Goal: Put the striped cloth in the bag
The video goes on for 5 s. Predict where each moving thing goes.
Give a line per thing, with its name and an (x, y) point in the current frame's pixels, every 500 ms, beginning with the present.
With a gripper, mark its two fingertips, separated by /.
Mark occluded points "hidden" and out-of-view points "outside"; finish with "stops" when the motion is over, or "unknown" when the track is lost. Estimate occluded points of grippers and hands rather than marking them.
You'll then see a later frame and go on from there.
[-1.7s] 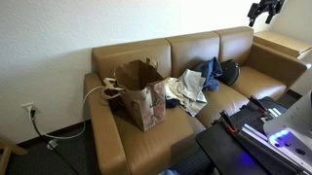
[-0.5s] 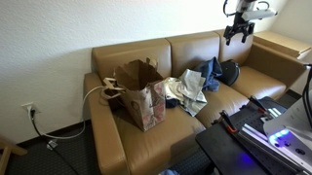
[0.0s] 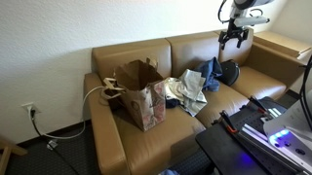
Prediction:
grey and white striped cloth: (191, 91) (191, 91) (191, 91) (191, 91) (191, 92) (191, 92) (191, 92) (192, 92) (193, 88) (189, 75) (188, 69)
gripper: (237, 47)/(223, 49) (214, 58)/(202, 58) (202, 63)/(191, 63) (200, 69)/(189, 69) (195, 73)/(185, 72) (193, 74)/(184, 74) (193, 76)/(187, 76) (191, 76)/(191, 76) (191, 65)/(191, 65) (189, 45)/(189, 45) (189, 37)/(189, 37)

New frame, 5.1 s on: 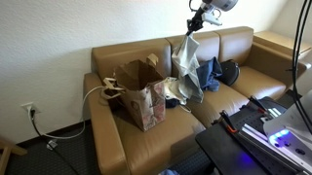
grey and white striped cloth: (188, 68) (171, 47) (158, 28) (149, 16) (138, 17) (145, 19) (152, 20) (149, 19) (157, 16) (181, 17) (168, 18)
gripper: (187, 34)/(187, 34) outside outside outside outside outside outside outside outside outside outside

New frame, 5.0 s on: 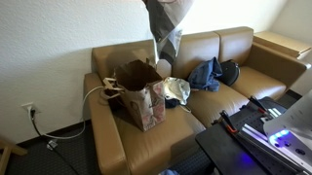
grey and white striped cloth: (168, 18) (184, 21) (191, 23) (175, 42) (156, 49) (145, 37) (142, 26) (141, 29) (140, 41) (144, 51) (146, 56)
gripper: outside outside outside outside outside outside outside outside outside (154, 5)/(154, 5) (156, 7)/(156, 7)

